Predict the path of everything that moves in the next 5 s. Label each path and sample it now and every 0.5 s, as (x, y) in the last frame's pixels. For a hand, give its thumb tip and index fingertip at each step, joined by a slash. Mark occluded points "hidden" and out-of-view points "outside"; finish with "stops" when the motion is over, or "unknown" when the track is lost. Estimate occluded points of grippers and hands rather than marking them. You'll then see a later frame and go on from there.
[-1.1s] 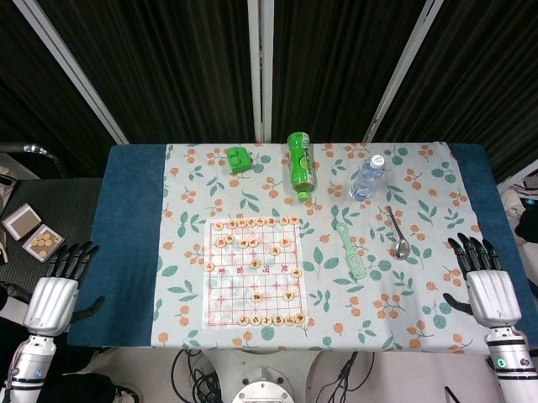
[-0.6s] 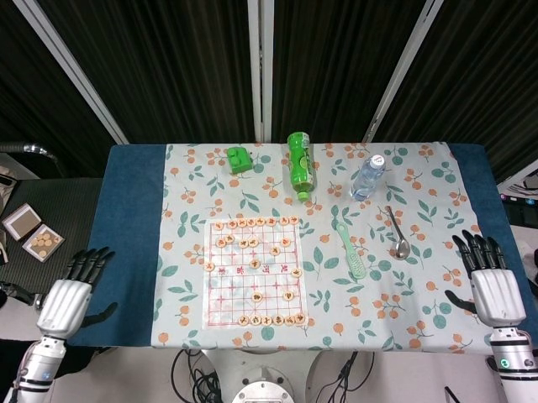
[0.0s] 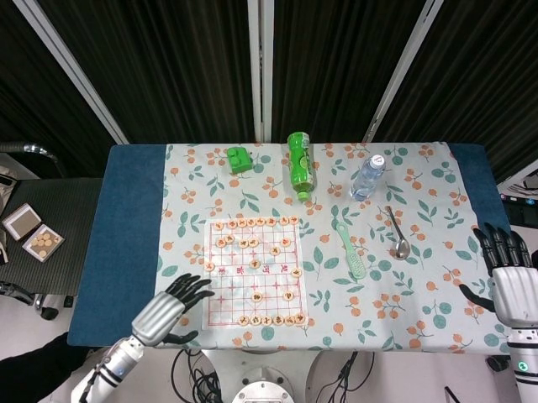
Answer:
round wooden Chinese chess piece: (244, 321) (244, 321) (244, 321) (244, 321) (244, 321) (244, 315) (254, 312) (257, 308) stops
left robot hand: (197, 332)/(214, 293) (224, 338)/(240, 308) (239, 331)/(250, 309) (241, 327)/(250, 311) (243, 327)/(248, 316) (244, 321)/(248, 310) (254, 318)/(259, 307) (256, 314)/(262, 303) (256, 314)/(262, 303) (253, 314)/(262, 300) (249, 313)/(260, 297)
right robot hand: (461, 285)/(474, 229) (472, 287)/(493, 231) (475, 289)/(495, 233) (477, 290)/(496, 233) (480, 289)/(501, 233) (481, 288)/(503, 233) (488, 287)/(512, 233) (489, 285)/(514, 233) (490, 286)/(515, 233) (493, 286)/(517, 233) (495, 286)/(519, 233)

